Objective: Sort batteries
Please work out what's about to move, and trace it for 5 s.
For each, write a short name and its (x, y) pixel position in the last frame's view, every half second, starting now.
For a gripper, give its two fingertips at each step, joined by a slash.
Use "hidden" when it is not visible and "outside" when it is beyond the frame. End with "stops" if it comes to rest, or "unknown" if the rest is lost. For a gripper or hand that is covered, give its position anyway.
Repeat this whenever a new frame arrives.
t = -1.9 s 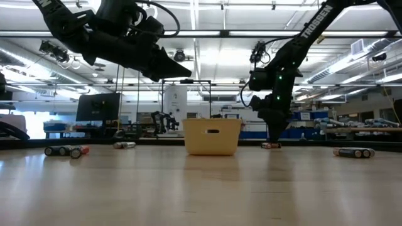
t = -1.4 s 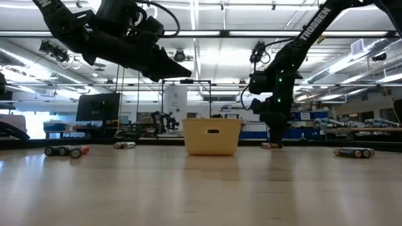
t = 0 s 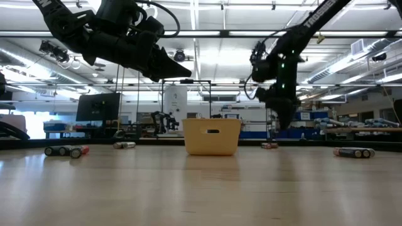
dark battery: (277, 128) (293, 90) hidden hidden hidden hidden hidden hidden hidden hidden hidden
robot's left gripper: (191, 74)/(191, 74) (191, 74)/(191, 74) (191, 74)/(191, 73) (192, 71)/(192, 71) (192, 72)/(192, 72) (192, 72)/(192, 72) (192, 72)/(192, 72) (191, 76)/(191, 76) (189, 81)/(189, 81) (167, 101)/(167, 101) (130, 121)/(130, 121)
robot's right gripper: (283, 128)/(284, 128) (308, 82)/(310, 83) outside outside outside outside outside outside (375, 92)/(374, 92) (299, 102)/(299, 103) (284, 100)/(284, 100)

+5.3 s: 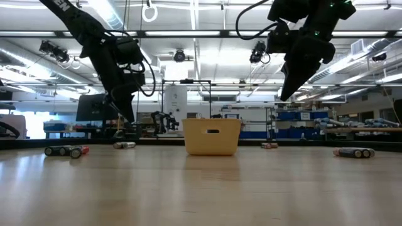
silver battery: (122, 145) (122, 145) (123, 144) (127, 140) (141, 124) (176, 93) (200, 98) (208, 121) (209, 128) (210, 129) (211, 132)
robot's left gripper: (132, 122)/(133, 122) (123, 139)/(124, 142) (120, 147)/(121, 149) (121, 147)/(121, 148) (138, 121)/(138, 122) (178, 89)/(178, 89) (205, 95)/(204, 94) (203, 128)/(203, 129) (202, 129)/(202, 129) (207, 130)/(207, 131) (208, 137)/(208, 138)
robot's right gripper: (283, 99)/(283, 99) (282, 99)/(282, 99) (281, 98)/(281, 98) (281, 98)/(281, 98) (281, 98)/(281, 98) (289, 98)/(289, 98) (291, 95)/(290, 95) stops

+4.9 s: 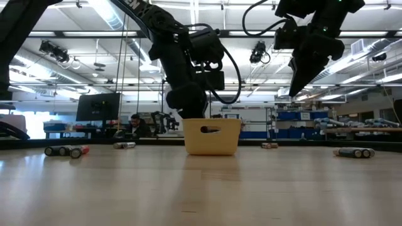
black and copper battery: (355, 153) (355, 153) (355, 153) (355, 153) (355, 153) (355, 153) (355, 153) (355, 153) (355, 153) (355, 153) (345, 137)
silver battery: (361, 152) (361, 152) (361, 152) (361, 152) (361, 152) (361, 152) (361, 152) (361, 152) (361, 152) (362, 152) (375, 152)
robot's left gripper: (206, 138)/(205, 138) (211, 141)/(211, 142) (216, 141)/(216, 141) (219, 136)/(218, 137) (226, 98)/(226, 98) (196, 76)/(196, 76) (191, 81)/(191, 81) stops
robot's right gripper: (292, 95)/(292, 95) (291, 95)/(291, 95) (292, 95)/(291, 95) (284, 94)/(284, 94) (278, 103)/(278, 103) (329, 115)/(325, 116) (361, 120)/(342, 124) (380, 152)/(346, 146) (377, 159)/(341, 151) (370, 158)/(347, 153) (369, 150)/(347, 147)

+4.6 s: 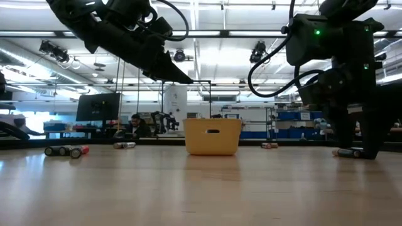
black and copper battery: (355, 153) (343, 134) (316, 105) (255, 55) (236, 37) (233, 36) stops
silver battery: (362, 152) (378, 152) (393, 152) (401, 151) hidden hidden hidden hidden hidden hidden hidden
robot's left gripper: (190, 82)/(190, 82) (191, 81)/(191, 81) (196, 72)/(196, 71) (216, 48)/(217, 42) (226, 52)/(230, 37) (234, 44)/(237, 27) (234, 42)/(236, 28) (235, 32)/(235, 29) (235, 33)/(236, 24) (235, 36)/(236, 24) (235, 32)/(236, 27)
robot's right gripper: (369, 158)/(347, 153) (373, 147)/(351, 143) (318, 109)/(305, 103) (248, 55)/(245, 45) (236, 44)/(234, 34) (235, 43)/(233, 33) (232, 40)/(231, 30) stops

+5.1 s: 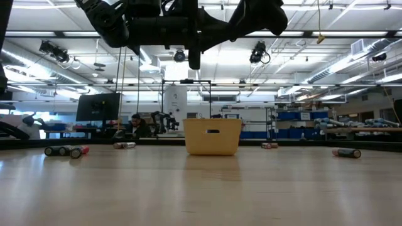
black and copper battery: (232, 33) (231, 32) (217, 38) (181, 50) (124, 66) (9, 34) hidden hidden hidden hidden hidden
robot's left gripper: (235, 30)/(236, 27) (234, 31)/(235, 27) (222, 38)/(223, 36) (183, 50)/(183, 48) (126, 71)/(125, 69) (2, 43)/outside outside outside outside outside outside
robot's right gripper: (231, 39)/(230, 29) (229, 34)/(230, 22) (239, 23)/(240, 19) (226, 62)/(227, 62) (216, 64)/(216, 64) (211, 61)/(211, 61) (210, 62)/(210, 62) (210, 62)/(210, 62) (210, 63)/(210, 63) (211, 64)/(211, 65) (233, 88)/(233, 88)

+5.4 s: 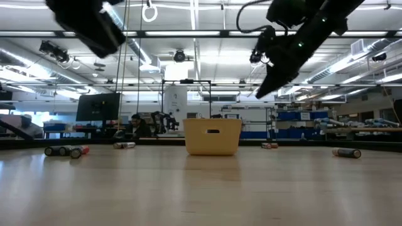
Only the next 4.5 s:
black and copper battery: (120, 146) (120, 146) (120, 146) (120, 146) (120, 146) (120, 146) (120, 146) (119, 146) (111, 145) (95, 145)
robot's left gripper: (116, 52)/(116, 52) (165, 47)/(165, 47) (148, 106)/(148, 106) (134, 132)/(139, 131) (133, 124)/(139, 123) (130, 137)/(137, 137) (130, 143)/(137, 144) (129, 146)/(136, 148) (135, 150)/(136, 150) (156, 139)/(156, 139)
robot's right gripper: (258, 97)/(258, 97) (298, 116)/(298, 116) (286, 105)/(286, 105) (283, 104)/(283, 104) stops

